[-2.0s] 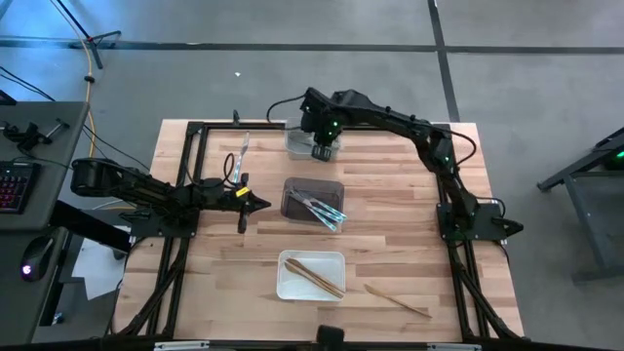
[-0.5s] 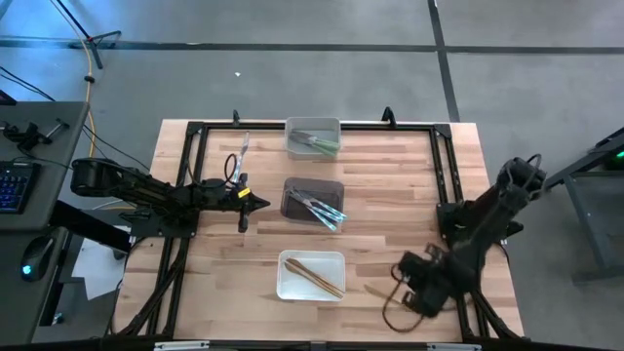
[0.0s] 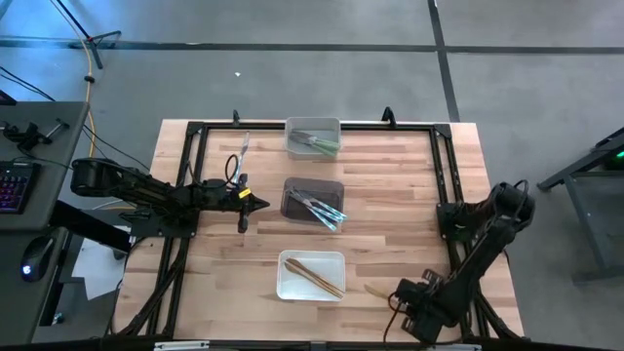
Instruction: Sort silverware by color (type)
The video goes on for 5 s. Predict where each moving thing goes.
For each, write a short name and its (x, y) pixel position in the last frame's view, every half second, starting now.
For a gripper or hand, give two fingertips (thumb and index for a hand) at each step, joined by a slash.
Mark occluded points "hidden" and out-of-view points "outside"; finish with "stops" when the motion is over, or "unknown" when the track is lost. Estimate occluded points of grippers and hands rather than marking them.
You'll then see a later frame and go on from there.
wooden knife: (397, 301) (397, 301) (397, 301) hidden (353, 273) (336, 275) (319, 278) (312, 283) stops
robot's left gripper: (269, 205)/(269, 205) (269, 205)/(269, 205) (269, 205)/(269, 205) (269, 205)/(269, 205) (269, 205)/(269, 205) (269, 205)/(269, 205) (269, 205)/(269, 205) (269, 205)/(269, 205) (269, 201)/(269, 201) (265, 185)/(265, 187) (250, 180)/(254, 185)
robot's right gripper: (410, 308)/(414, 299) (406, 312)/(410, 303) (402, 304)/(402, 303) (394, 299)/(394, 299) (362, 281)/(362, 281) (337, 280)/(337, 280) (327, 281)/(327, 281) (324, 283)/(326, 280) (327, 283)/(327, 283) (342, 260)/(342, 260) (353, 236)/(353, 236)

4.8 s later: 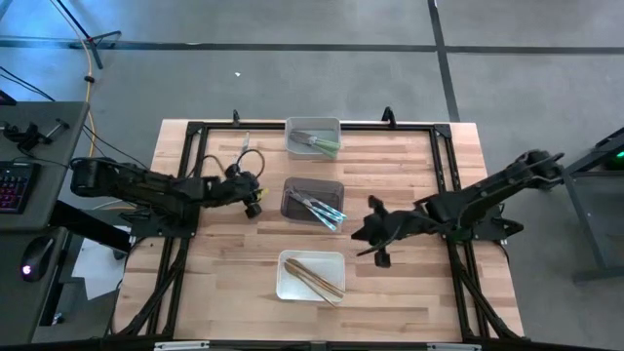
knife with blue patterned handle: (241, 159) (241, 159) (241, 159) (245, 159) (255, 160) (265, 161) (283, 170) (295, 182) (300, 183) (304, 178) (310, 182)
robot's left gripper: (260, 185)/(262, 190) (236, 173)/(241, 178) (231, 172)/(236, 176) (235, 175)/(237, 177) (245, 169)/(245, 170) (271, 164)/(272, 165) (286, 177)/(286, 178) (298, 185)/(298, 186) (308, 189)/(308, 190) (310, 187)/(310, 193) (287, 191)/(286, 198)
robot's right gripper: (351, 238)/(351, 238) (354, 237)/(354, 237) (354, 236)/(354, 236) (354, 236)/(354, 236) (353, 229)/(353, 229) (342, 213)/(342, 213) (313, 201)/(315, 191) (299, 201)/(300, 188) (299, 197)/(300, 187) (305, 194)/(305, 192) (333, 198)/(333, 197)

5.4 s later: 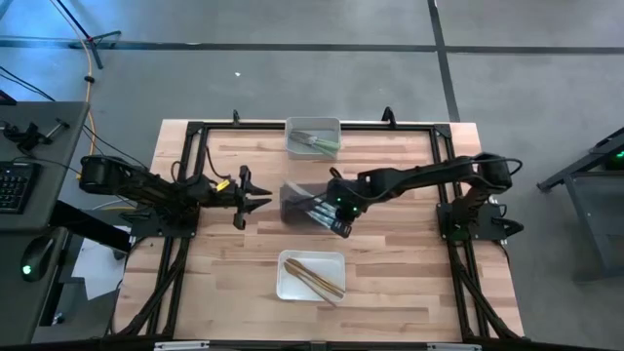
knife with blue patterned handle: (312, 198) (318, 198) (323, 206) (325, 208) (325, 208) (327, 208) (328, 209) (329, 208) (323, 206) stops
robot's left gripper: (273, 194)/(272, 199) (273, 195)/(272, 200) (274, 234)/(274, 235) (287, 223)/(287, 223) (288, 204)/(288, 204) (288, 200)/(288, 200) (284, 201)/(284, 201) (280, 213)/(280, 213) (280, 211)/(280, 211) (275, 211)/(275, 211) (269, 215)/(269, 215)
robot's right gripper: (338, 219)/(339, 218) (346, 215)/(347, 214) (361, 222)/(361, 220) (361, 222)/(361, 221) (361, 221)/(361, 220) (360, 223)/(361, 222) (358, 224)/(361, 219) (367, 226)/(368, 225) (345, 218)/(345, 218) (350, 213)/(350, 213) (363, 210)/(363, 210)

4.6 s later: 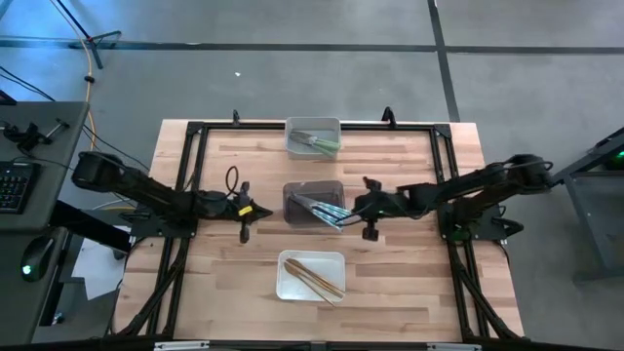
robot's left gripper: (273, 213)/(273, 213) (268, 213)/(268, 213) (264, 204)/(264, 204) (257, 201)/(257, 201) (248, 195)/(248, 195) stops
robot's right gripper: (351, 212)/(351, 212) (365, 209)/(365, 209) (374, 203)/(374, 203) (378, 197)/(378, 197) (379, 194)/(379, 194) (389, 186)/(389, 186) (396, 177)/(396, 177) (402, 160)/(402, 160) stops

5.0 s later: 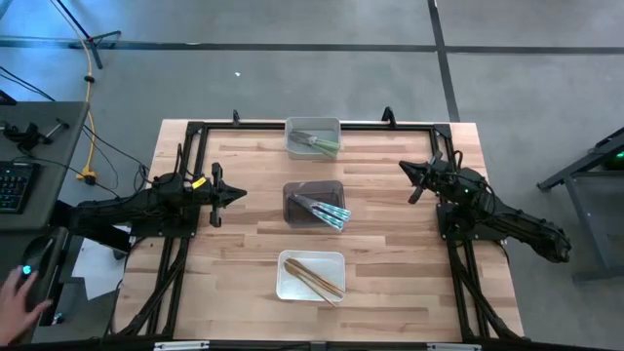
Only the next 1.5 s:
human hand: (3, 285)/(19, 267) (17, 253)/(33, 241) (17, 257)/(34, 242) (17, 261)/(35, 243)

